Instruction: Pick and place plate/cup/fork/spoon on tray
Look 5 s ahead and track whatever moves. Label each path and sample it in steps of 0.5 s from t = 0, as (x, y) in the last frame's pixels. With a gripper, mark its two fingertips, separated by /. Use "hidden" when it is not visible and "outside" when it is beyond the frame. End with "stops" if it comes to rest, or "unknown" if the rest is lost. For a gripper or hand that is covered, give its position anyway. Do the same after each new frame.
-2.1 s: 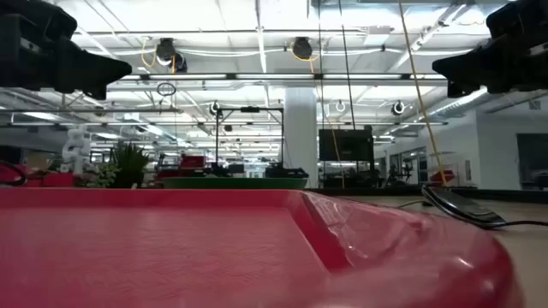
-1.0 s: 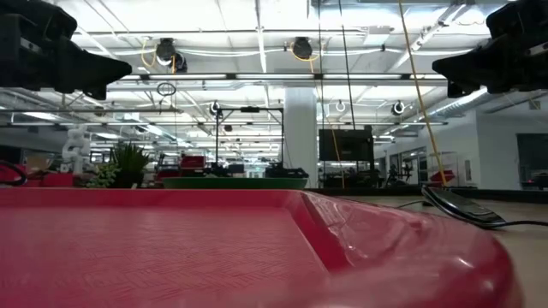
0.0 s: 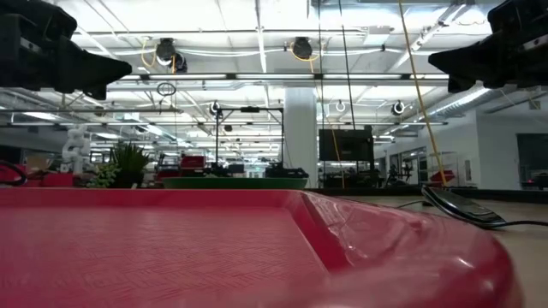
robot's right gripper: (431, 69)/(431, 69) (431, 69)/(431, 69) (431, 70)/(431, 70) outside outside outside outside outside outside outside outside

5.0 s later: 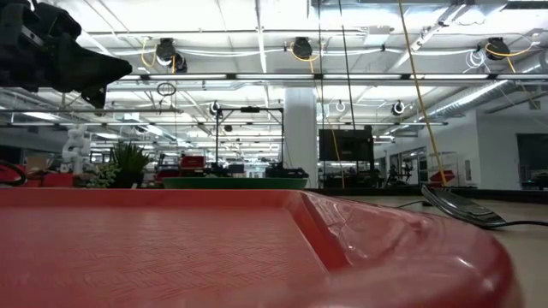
green faceted cup: hidden hidden hidden hidden (375, 12) (273, 31) (267, 68) (261, 106) (263, 121) (259, 127) (255, 127)
robot's right gripper: outside outside outside outside outside (300, 20)/(300, 20) (265, 37)/(265, 37) (292, 82)/(292, 82) (294, 95)/(294, 95) (290, 94)/(295, 97) (273, 87)/(279, 91)

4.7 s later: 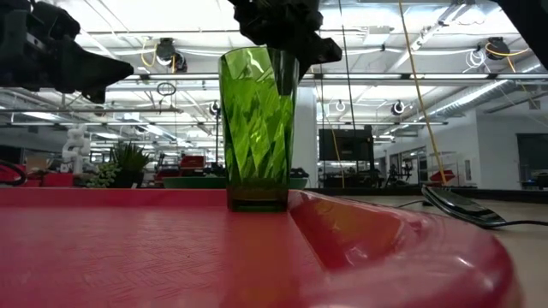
dark green plate: (235, 183) (235, 183) (235, 183) (235, 183) (235, 183) (237, 183) (237, 183) (237, 183) (238, 183) (223, 158) (187, 121)
robot's left gripper: (132, 70)/(129, 68) (130, 64)/(127, 62) (152, 72)/(151, 71) (169, 127)/(162, 130) (186, 161)/(175, 170) (185, 170)/(172, 179) (190, 164)/(176, 173) (181, 179)/(167, 189) (189, 192)/(182, 198) (189, 162)/(188, 162) (148, 122)/(148, 123)
robot's right gripper: (284, 94)/(290, 98) (272, 58)/(277, 63) outside/(305, 0) (340, 24)/(341, 28) (381, 33)/(380, 38) (392, 17)/(389, 23) (405, 10)/(400, 17) (411, 13)/(405, 19) (411, 13)/(405, 19) (413, 19)/(408, 25) (416, 33)/(412, 39)

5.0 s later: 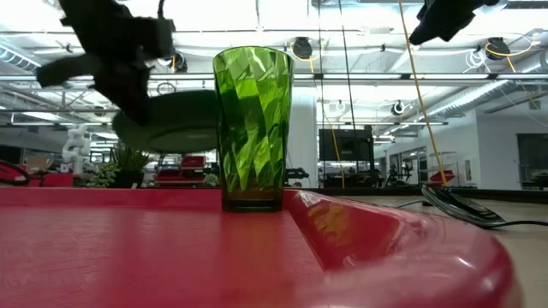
dark green plate: (187, 121) (126, 87) (82, 101) (49, 117) (59, 138) (72, 143) (70, 171) (68, 188) stops
robot's left gripper: (148, 122)/(148, 123) (70, 82)/(69, 82) outside outside outside outside outside outside outside outside (126, 1)/(118, 4)
robot's right gripper: (416, 33)/(412, 39) (444, 9)/(438, 20) outside outside outside outside outside outside (475, 40)/(470, 51) (425, 129)/(422, 127) (394, 153)/(389, 152)

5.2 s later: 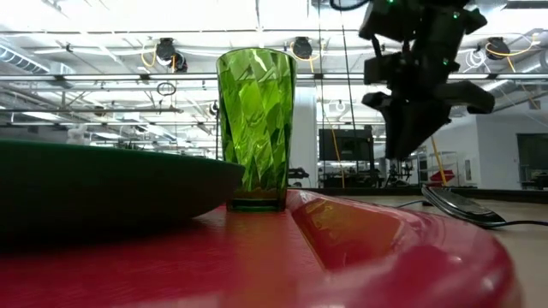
metal fork: (413, 203) (413, 203) (413, 203) (416, 201) (391, 172) (348, 124) (306, 76) (288, 54) (286, 50) (286, 50) (283, 55)
robot's left gripper: outside outside outside outside outside outside outside outside (253, 28)/(257, 31) (256, 40)/(259, 43) (259, 46)/(260, 47)
robot's right gripper: (397, 161)/(389, 159) (415, 185)/(401, 182) (428, 206)/(412, 202) (424, 206)/(420, 205) (413, 195)/(413, 195) (375, 123)/(374, 123) (333, 82)/(333, 82) (290, 64)/(290, 64) (279, 48)/(279, 48) stops

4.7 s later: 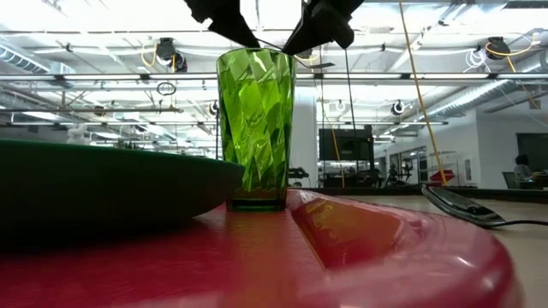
metal fork: (287, 50) (280, 57) (255, 59) (177, 61) (73, 104) hidden hidden hidden hidden hidden hidden
robot's left gripper: (258, 46)/(261, 49) (259, 47)/(260, 47) (233, 54)/(233, 55) (139, 54)/(140, 52) outside outside outside outside outside outside outside
robot's right gripper: (282, 49)/(282, 49) (281, 49)/(281, 49) (286, 18)/(286, 14) outside outside outside outside outside outside outside outside

